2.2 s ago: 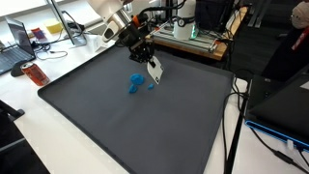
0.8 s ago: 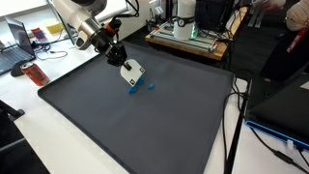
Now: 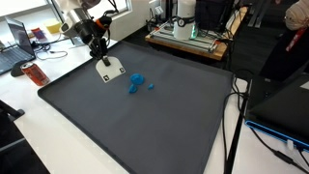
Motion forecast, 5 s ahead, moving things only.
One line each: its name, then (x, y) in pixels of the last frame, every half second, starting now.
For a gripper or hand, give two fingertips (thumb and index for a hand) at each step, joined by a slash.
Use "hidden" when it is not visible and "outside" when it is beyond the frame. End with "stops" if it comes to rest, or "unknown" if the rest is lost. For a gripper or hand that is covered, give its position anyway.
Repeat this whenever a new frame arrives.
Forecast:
white dough scraper: (110, 69) (110, 75) (108, 69) (113, 62) (120, 57) (128, 53) (136, 48) (139, 43) (138, 46) (136, 58) (137, 65)
gripper: (109, 66)/(109, 66) (108, 72)/(109, 72) (108, 66)/(108, 66) (113, 59)/(113, 59) (120, 54)/(120, 54) (127, 52)/(128, 52) (137, 43)/(137, 44) (139, 39)/(139, 39) (137, 44)/(137, 44) (135, 56)/(136, 56) (136, 63)/(137, 63)

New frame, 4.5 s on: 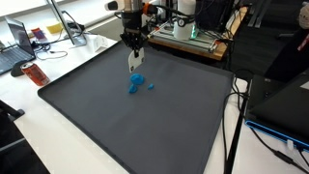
white dough scraper: (136, 59) (137, 66) (136, 68) (135, 69) (132, 69) (131, 69) (131, 70) (131, 71) (130, 69) (127, 66) (124, 59)
large blue dough lump: (137, 79) (137, 79) (137, 79) (136, 79) (133, 77) (132, 76) (130, 76) (130, 76) (132, 77) (136, 78) (136, 78)
gripper: (135, 57)/(136, 57) (137, 63)/(137, 64) (136, 66)/(137, 67) (134, 67)/(134, 67) (131, 66)/(132, 67) (130, 67)/(131, 67) (130, 68)/(130, 68) (130, 69)/(130, 69) (130, 68)/(130, 69) (126, 64)/(126, 64) (123, 57)/(123, 57)

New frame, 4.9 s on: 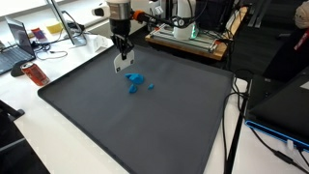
white dough scraper: (124, 61) (125, 55) (125, 50) (121, 57) (122, 61) (122, 63) (120, 65) (118, 66) (117, 67) (116, 69) (114, 71)
operator's hand: outside outside outside outside outside outside outside outside outside (300, 10)/(283, 18) (294, 12)/(275, 19)
gripper: (123, 59)/(124, 59) (125, 51)/(125, 51) (124, 48)/(125, 48) (121, 55)/(122, 56) (125, 60)/(125, 61) (124, 63)/(124, 64) (121, 64)/(121, 65) (118, 66)/(119, 67) (115, 66)/(115, 66) (114, 68)/(114, 69) (110, 72)/(111, 73)

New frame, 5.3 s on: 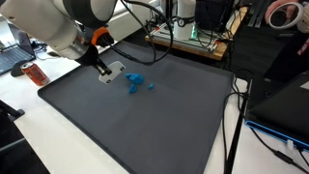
white dough scraper: (112, 72) (112, 73) (108, 74) (106, 74) (112, 70) (119, 67) (121, 66) (123, 66) (125, 65) (127, 64) (129, 63)
operator's hand: (289, 14)/(267, 20) (276, 10)/(256, 15) (268, 7)/(253, 11) outside outside outside outside outside outside outside outside
gripper: (109, 72)/(109, 72) (109, 72)/(110, 73) (105, 74)/(105, 74) (102, 72)/(102, 72) (111, 67)/(111, 67) (117, 64)/(118, 64) (120, 61)/(120, 61) (123, 62)/(123, 62) (124, 63)/(124, 62) (126, 61)/(126, 61) (129, 60)/(129, 60)

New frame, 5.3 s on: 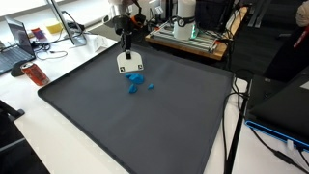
white dough scraper: (130, 62) (130, 59) (130, 55) (130, 53) (131, 53) (134, 56) (136, 58) (136, 59) (134, 59) (130, 58) (129, 57)
gripper: (129, 60)/(130, 59) (130, 57)/(130, 57) (130, 53)/(130, 53) (130, 51)/(131, 51) (132, 51)/(132, 52) (137, 56)/(138, 57) (135, 56)/(135, 56) (136, 57)/(137, 57) (137, 59)/(137, 59) (135, 58)/(135, 59) (129, 55)/(129, 55)

